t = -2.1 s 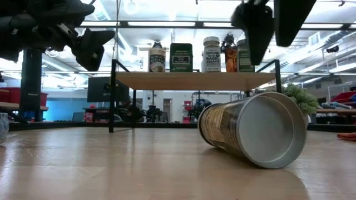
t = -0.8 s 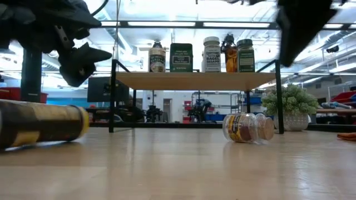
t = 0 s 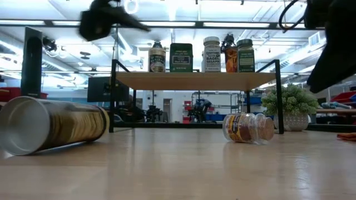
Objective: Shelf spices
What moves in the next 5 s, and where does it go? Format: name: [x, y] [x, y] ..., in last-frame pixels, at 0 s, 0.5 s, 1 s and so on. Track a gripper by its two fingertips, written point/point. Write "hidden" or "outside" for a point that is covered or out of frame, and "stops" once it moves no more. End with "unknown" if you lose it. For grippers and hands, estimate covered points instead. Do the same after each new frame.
dark spice canister with yellow lid: [53, 125] [53, 125] [54, 125] [55, 125] [50, 125] [49, 124] [52, 125] [62, 125] [77, 122] [106, 96] [138, 51]
robot's left gripper: [151, 29]/outside outside outside [138, 33]/[159, 19] [133, 54]/[157, 42] [104, 59]/[141, 45] [65, 76]/[104, 68] [59, 118]/[94, 116] [70, 132]/[100, 132] [109, 109]/[129, 106] [150, 22]/[164, 17]
robot's right gripper: [313, 86]/[316, 94] [355, 64]/[344, 84] outside outside outside outside outside outside outside outside outside

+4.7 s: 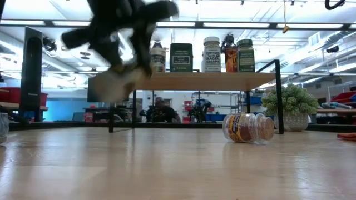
dark spice canister with yellow lid: [120, 82] [147, 35] [144, 47] [142, 55] [143, 55] [144, 55] stops
robot's left gripper: [130, 78]/[147, 75] [148, 24]/[161, 22] [142, 42]/[156, 41] [137, 51]/[151, 50] [136, 53]/[153, 52] [140, 40]/[160, 40] [140, 29]/[160, 30] outside [121, 14]/outside outside [229, 19]/[237, 3]

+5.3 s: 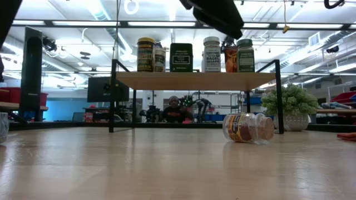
clear glass spice jar with cork: [248, 128] [249, 128] [250, 128] [251, 128] [249, 128] [299, 75] [303, 67] [287, 82] [275, 91] [266, 85] [249, 70]
robot's left gripper: [240, 35]/[240, 26] [256, 68]/[247, 73] [255, 108]/[243, 121] [256, 124]/[245, 137] [255, 123]/[251, 132] [297, 71]/[312, 69] [299, 61]/[318, 48] [276, 66]/[293, 55] [272, 86]/[288, 80] [271, 85]/[288, 78] [271, 86]/[290, 77]
robot's right gripper: outside outside outside outside outside outside outside [345, 98]/[333, 105] [307, 89]/[307, 89] [295, 89]/[295, 89] [289, 84]/[289, 84]

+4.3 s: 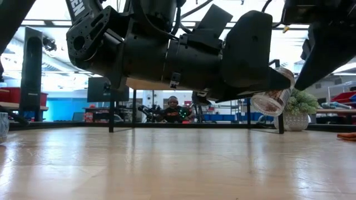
clear glass spice jar with cork: [273, 92] [256, 76] [239, 60] [211, 46] [153, 41] [146, 56] [145, 59] [146, 60] stops
robot's left gripper: [271, 85]/[288, 79] [271, 86]/[289, 77] [269, 82]/[288, 74] [196, 36]/[212, 34] [144, 42]/[158, 42] [140, 55]/[154, 56] [138, 63]/[151, 64] [140, 64]/[153, 63] [141, 63]/[154, 63] [141, 63]/[154, 63] [139, 62]/[159, 60]
robot's right gripper: [297, 90]/[297, 91] [290, 86]/[290, 86] [297, 75]/[297, 75] [341, 61]/[341, 61] [343, 56]/[343, 56] [347, 54]/[347, 54] [347, 54]/[347, 54] [347, 53]/[347, 54] [347, 52]/[347, 52] [347, 51]/[347, 51] [353, 51]/[353, 51]

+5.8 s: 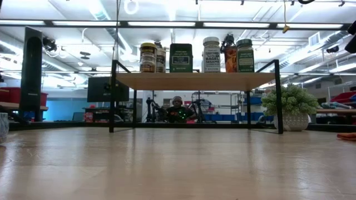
blue and white patterned bowl: [1, 128] [1, 128] [1, 128] [1, 128] [1, 128] [16, 127] [31, 127] [44, 126] [52, 125] [61, 125] [67, 124]
robot's left gripper: outside outside outside [140, 56]/[145, 27] outside outside outside [25, 119]/[15, 123] [48, 107]/[45, 95] [66, 115]/[65, 109] [60, 117]/[60, 116]
robot's right gripper: [355, 51]/[355, 51] outside outside [353, 45]/[353, 45] [332, 45]/[332, 45] [337, 45]/[337, 45] [337, 45]/[337, 45] [336, 58]/[336, 58] [331, 60]/[331, 60] [325, 60]/[325, 60] [325, 60]/[325, 60]

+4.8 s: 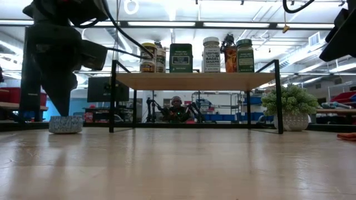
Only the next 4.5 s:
clear glass spice jar with cork: [147, 61] [147, 61] [149, 62] [154, 63] [157, 64] stops
robot's left gripper: [66, 116]/[66, 106] [69, 115]/[73, 114] [63, 115]/[64, 117] [58, 121]/[53, 126] [77, 100]/[74, 100] [67, 66]/[70, 58] [51, 95]/[65, 91] [49, 113]/[65, 113] [55, 117]/[73, 116] [59, 104]/[77, 103]
robot's right gripper: [325, 60]/[325, 60] [326, 60]/[326, 60] [325, 60]/[325, 60] [325, 60]/[325, 60] [311, 64]/[311, 64] [311, 65]/[311, 65] [315, 66]/[315, 66] [315, 66]/[315, 66] [310, 66]/[309, 66] [298, 69]/[298, 69]

